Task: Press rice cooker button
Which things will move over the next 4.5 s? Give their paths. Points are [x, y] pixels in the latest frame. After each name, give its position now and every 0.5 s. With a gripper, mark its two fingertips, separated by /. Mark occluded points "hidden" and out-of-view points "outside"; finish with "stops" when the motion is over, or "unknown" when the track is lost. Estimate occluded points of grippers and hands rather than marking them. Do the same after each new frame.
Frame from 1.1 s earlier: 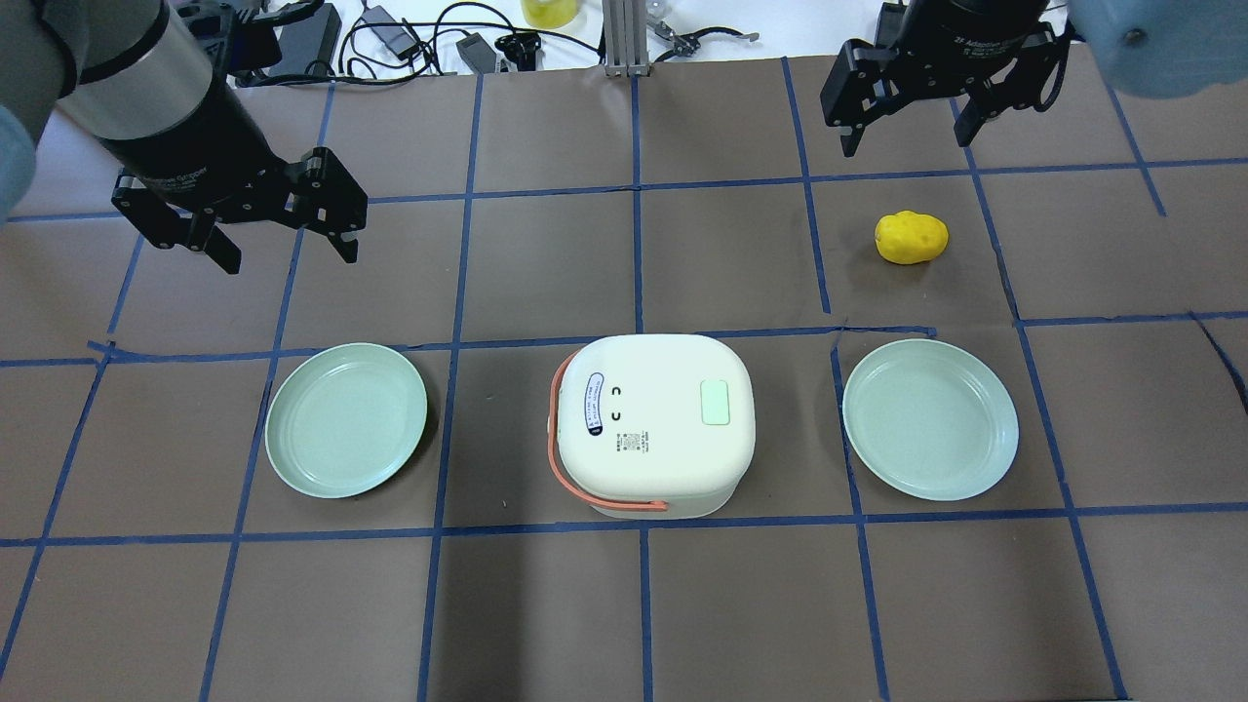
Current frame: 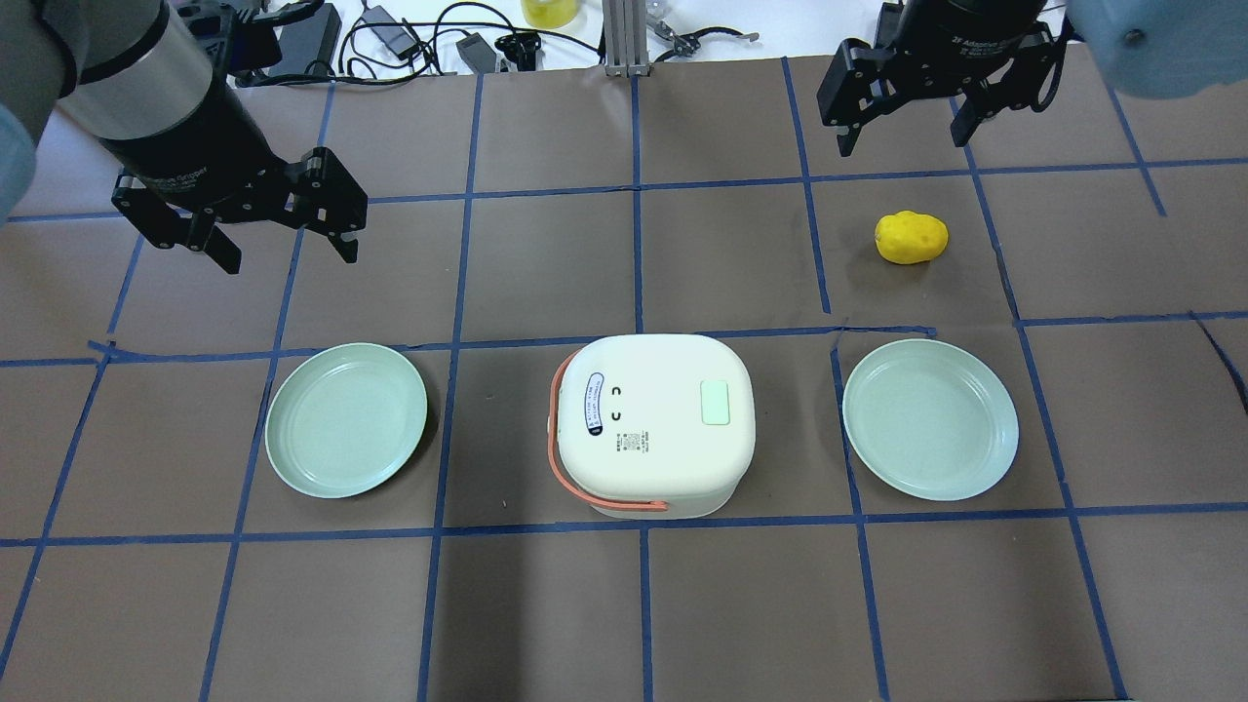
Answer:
white rice cooker lid: [655, 413] [655, 413] [655, 413] [655, 413] [655, 413] [655, 412] [654, 408] [653, 403] [556, 374] [557, 374]
robot's right gripper: [846, 146]/[951, 138] [844, 149]/[948, 141] [805, 197]/[881, 200] [750, 311]/[755, 312] [720, 373]/[723, 373] [713, 398]/[716, 398] [714, 390]/[725, 389] [713, 297]/[791, 291] [794, 177]/[894, 171] [859, 131]/[965, 125]

